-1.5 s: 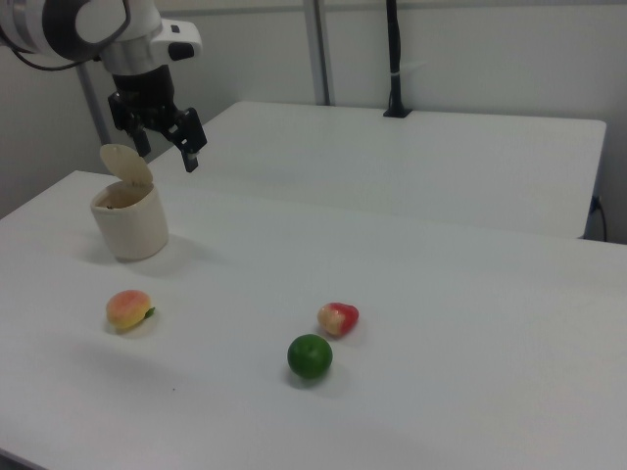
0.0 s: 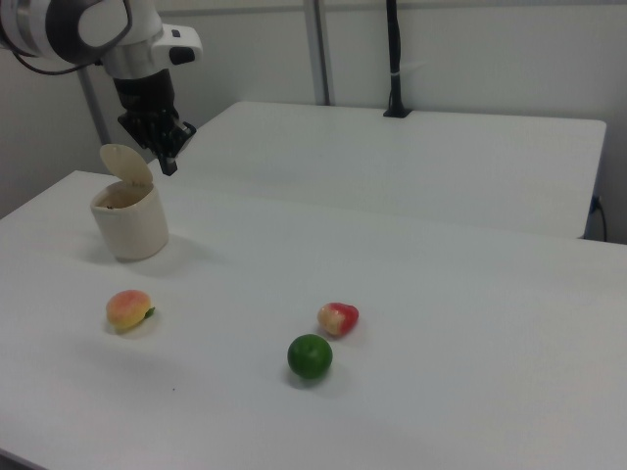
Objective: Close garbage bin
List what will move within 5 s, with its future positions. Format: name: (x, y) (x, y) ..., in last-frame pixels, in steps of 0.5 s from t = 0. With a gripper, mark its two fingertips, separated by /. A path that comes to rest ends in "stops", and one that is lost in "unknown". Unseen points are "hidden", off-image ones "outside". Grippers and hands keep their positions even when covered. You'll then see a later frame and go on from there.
cream garbage bin lid: (126, 164) (126, 164) (126, 164) (126, 164) (126, 164) (126, 164) (126, 164) (125, 165) (124, 168) (120, 177) (121, 184)
gripper: (172, 172)/(171, 171) (169, 171)/(169, 171) (151, 152)/(151, 152) (145, 134)/(144, 134) (146, 128)/(146, 128) (131, 130)/(131, 130) (129, 137)/(128, 137) (132, 143)/(131, 143) (123, 151)/(123, 151) (123, 169)/(122, 169) (121, 183)/(121, 183)

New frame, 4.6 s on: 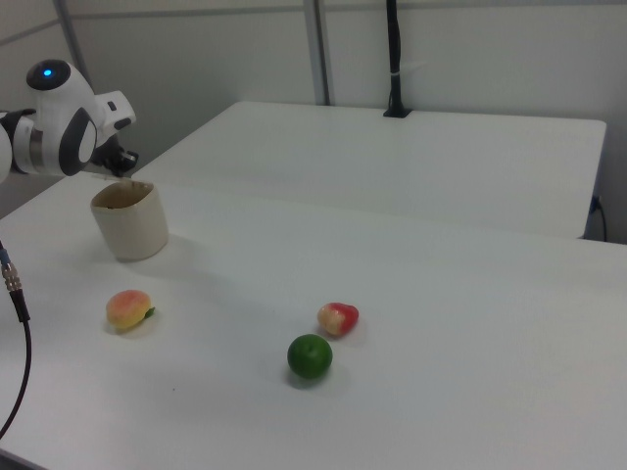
cream garbage bin lid: (120, 179) (121, 185) (122, 192) stops
gripper: (123, 173)/(123, 173) (118, 186)/(117, 186) (113, 194)/(112, 194) (113, 199)/(112, 199) (113, 201)/(112, 201) (113, 201)/(112, 201) (115, 199)/(115, 199) (95, 178)/(94, 177) (90, 169)/(89, 169) (150, 182)/(127, 174) (186, 165)/(143, 153)

